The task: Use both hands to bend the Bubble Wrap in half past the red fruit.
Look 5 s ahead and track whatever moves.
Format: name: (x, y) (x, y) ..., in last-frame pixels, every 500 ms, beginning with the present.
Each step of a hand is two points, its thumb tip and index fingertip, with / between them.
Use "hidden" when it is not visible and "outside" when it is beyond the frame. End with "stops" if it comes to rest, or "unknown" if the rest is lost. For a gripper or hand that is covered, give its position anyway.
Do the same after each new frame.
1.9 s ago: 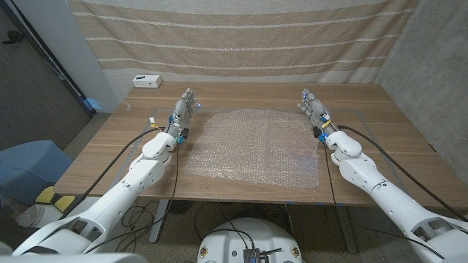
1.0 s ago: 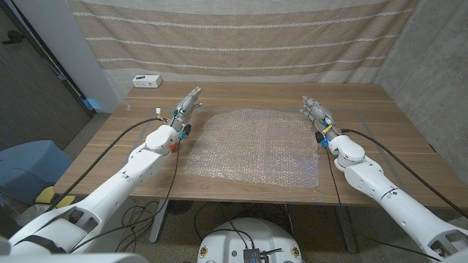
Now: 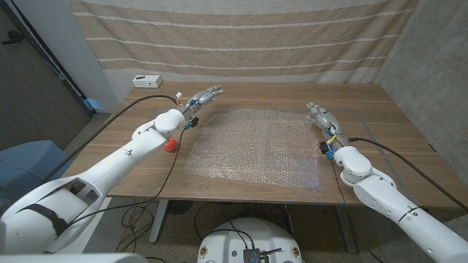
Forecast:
clear bubble wrap sheet: (256, 147) (256, 147) (256, 147) (256, 147) (256, 147) (256, 147) (256, 147) (256, 147) (256, 147) (249, 146) (241, 140)
left robot hand: (218, 96)/(222, 90) (221, 99)/(229, 94) (224, 103)/(232, 99) (224, 107)/(232, 104) (223, 110)/(231, 108) (224, 112)/(232, 110) (225, 114)/(233, 113) (227, 115)/(234, 114) (229, 115)/(236, 113) stops
right robot hand: (306, 118)/(308, 104) (309, 122)/(308, 110) (311, 127)/(312, 117) (313, 134)/(316, 126) (314, 141)/(320, 135) (316, 146)/(321, 143) (318, 150)/(323, 152) (320, 156)/(324, 161) (319, 160)/(321, 171) (307, 163)/(303, 175) (295, 161)/(293, 164)

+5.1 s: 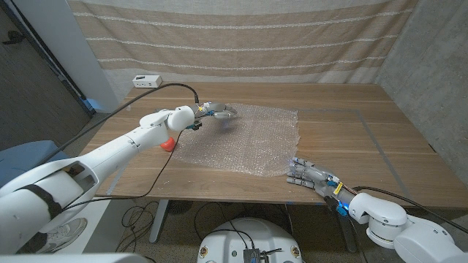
clear bubble wrap sheet: (240, 138) (238, 135) (237, 134) (244, 135) (254, 136) (260, 139) (256, 138) (252, 137) (246, 137) (241, 137) (237, 141)
left robot hand: (231, 115)/(238, 113) (232, 115)/(238, 114) (232, 115)/(238, 113) (232, 110)/(238, 108) (230, 104)/(236, 102) (226, 109)/(229, 106) (227, 114)/(231, 113) (229, 119)/(232, 119) stops
right robot hand: (293, 161)/(291, 161) (287, 162)/(288, 145) (281, 152)/(278, 145) (291, 140)/(285, 134) (306, 136)/(299, 131) (309, 133)/(303, 128) (297, 127)/(291, 122) (282, 121)/(276, 118) (262, 118)/(254, 116) (241, 123)/(232, 123) (230, 135)/(222, 136)

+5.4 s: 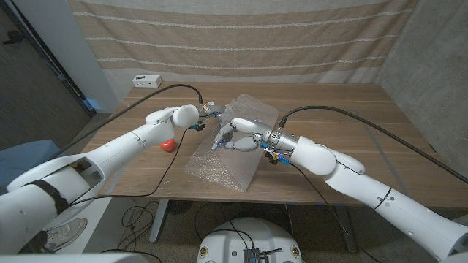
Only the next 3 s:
clear bubble wrap sheet: (234, 144) (235, 147) (235, 150) stops
left robot hand: (232, 118)/(235, 120) (232, 118)/(235, 119) (232, 117)/(235, 116) (230, 113)/(233, 109) (217, 103)/(219, 99) (205, 80)/(204, 74) (203, 80)/(200, 72)
right robot hand: (221, 145)/(214, 147) (217, 141)/(209, 122) (222, 133)/(216, 106) (243, 119)/(238, 104) (255, 115)/(249, 102) (260, 119)/(258, 106) (260, 111)/(260, 101)

